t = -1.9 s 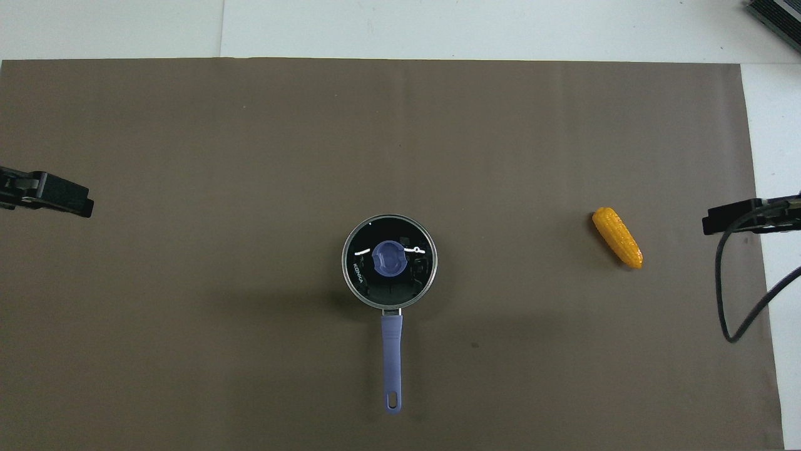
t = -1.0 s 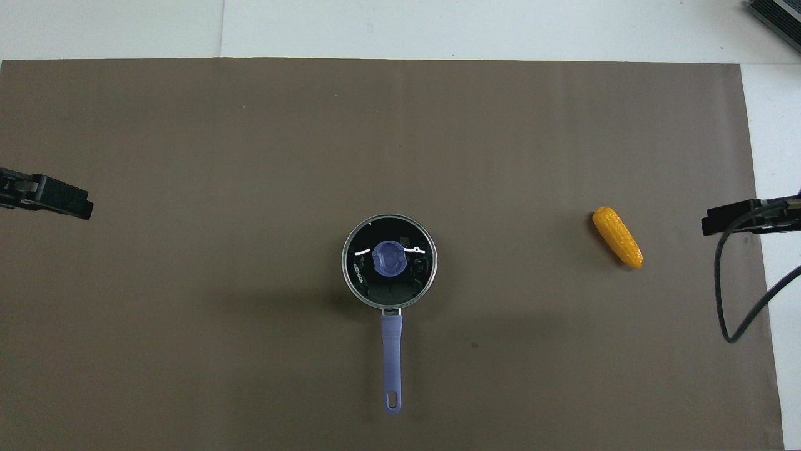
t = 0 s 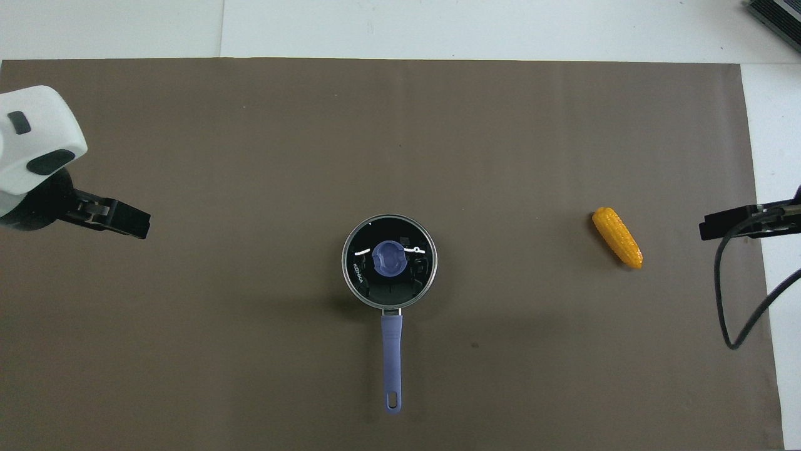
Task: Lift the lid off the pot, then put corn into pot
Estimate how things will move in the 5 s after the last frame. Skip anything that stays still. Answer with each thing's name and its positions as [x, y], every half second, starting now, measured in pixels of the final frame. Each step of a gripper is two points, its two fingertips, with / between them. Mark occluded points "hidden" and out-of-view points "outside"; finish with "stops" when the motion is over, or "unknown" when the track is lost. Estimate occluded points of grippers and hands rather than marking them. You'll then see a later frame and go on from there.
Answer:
glass lid with blue knob: [389, 261] [389, 261] [389, 261] [389, 261] [389, 261] [389, 261] [388, 260] [385, 254] [334, 224] [268, 204] [184, 209]
yellow corn cob: [617, 237] [617, 237] [617, 237] [617, 237] [617, 237] [615, 237] [619, 220] [634, 210] [621, 207] [504, 222] [432, 238]
robot's left gripper: [140, 229]/[72, 215] [224, 230]/[158, 220] [298, 220]/[237, 218] [372, 224]/[318, 228] [408, 236]/[358, 243] [410, 249]/[361, 256] [403, 250]/[372, 254] [401, 243]/[369, 248] [346, 207]/[312, 215] [281, 188]/[246, 195] [196, 193]/[160, 197]
robot's right gripper: [776, 226]/[706, 231] [715, 211]/[661, 230] [650, 195]/[612, 222] [628, 209]/[596, 236] [628, 217]/[597, 242] [616, 224]/[604, 235] [618, 210]/[603, 218] [639, 199]/[620, 204] [625, 192]/[604, 196] [514, 212]/[491, 213] [441, 221]/[419, 220]

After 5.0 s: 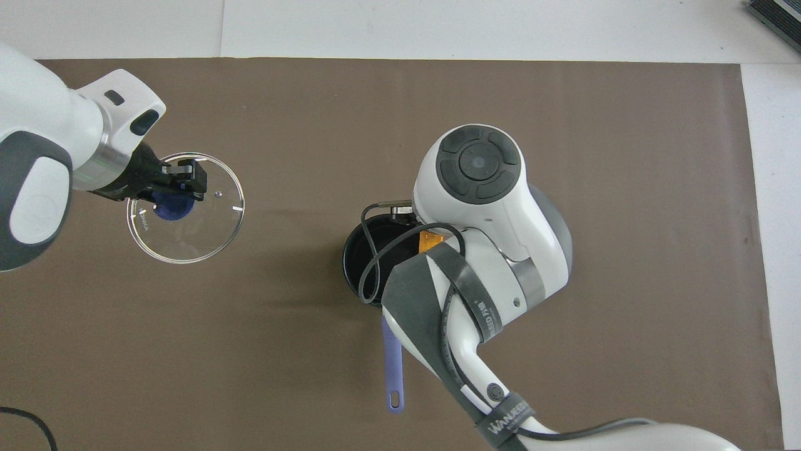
glass lid with blue knob: [185, 208] [140, 241] [143, 249] stops
yellow corn cob: [432, 238] hidden [389, 259] [389, 261] [392, 263] hidden [396, 264] stops
robot's left gripper: [197, 193]/[161, 197] [151, 228]/[115, 229] [145, 239]/[113, 242] [156, 237]/[128, 242] [153, 237]/[116, 245] [157, 224]/[113, 230] [166, 212]/[118, 214] [181, 212]/[128, 210] [140, 202]/[82, 201] [106, 210]/[40, 207] [90, 212]/[22, 209]
robot's right gripper: [442, 220]/[421, 220] [402, 243]/[382, 243] [401, 250]/[382, 250] [398, 254]/[379, 253] [399, 257]/[381, 257] [403, 257]/[383, 258] [419, 248]/[373, 248] [508, 202]/[455, 198] [611, 193]/[549, 191] [714, 207]/[642, 200] [771, 218]/[696, 210]

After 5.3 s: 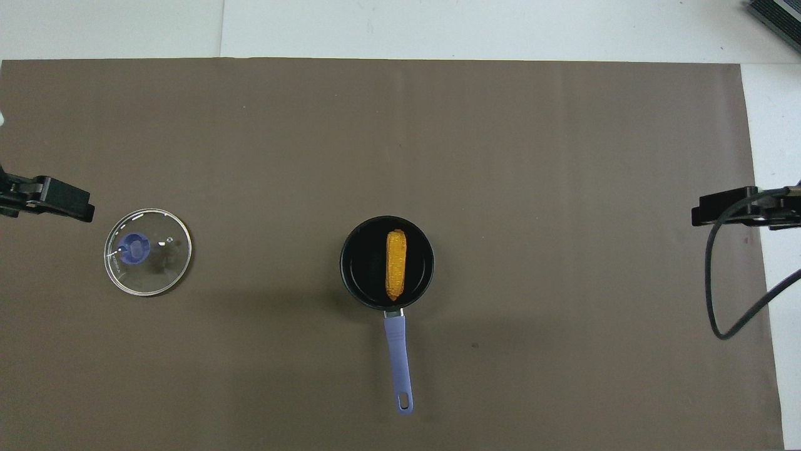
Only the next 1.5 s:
robot's left gripper: [83, 214]/[13, 210] [81, 215]/[10, 210] [80, 219]/[9, 214] [71, 221]/outside

